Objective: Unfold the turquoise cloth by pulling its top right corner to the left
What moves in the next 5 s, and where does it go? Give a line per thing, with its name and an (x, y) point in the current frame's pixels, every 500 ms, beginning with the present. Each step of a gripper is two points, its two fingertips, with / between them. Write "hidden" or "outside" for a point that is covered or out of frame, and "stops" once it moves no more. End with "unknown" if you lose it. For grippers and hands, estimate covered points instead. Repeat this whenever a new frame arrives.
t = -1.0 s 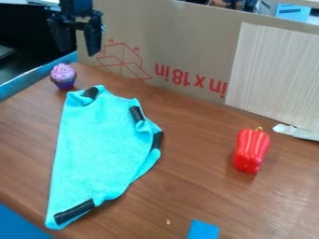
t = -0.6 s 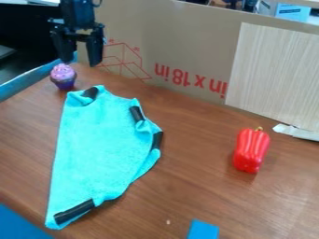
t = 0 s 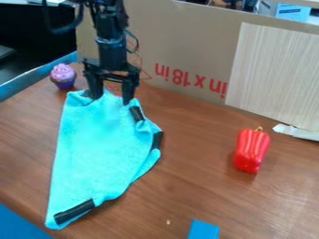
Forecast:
turquoise cloth: (99, 152) (99, 152) (99, 152) (99, 152) (98, 153) (96, 154) (90, 150) (78, 145) (67, 142) (56, 144) (46, 145)
black robot gripper: (97, 99)/(126, 104) (110, 106)/(141, 108) (114, 110)/(145, 113) (118, 114)/(149, 117) (123, 118)/(140, 120) (118, 113)/(126, 114) (77, 100)/(84, 101) (29, 102)/(33, 102) (0, 102)/(2, 102) outside outside

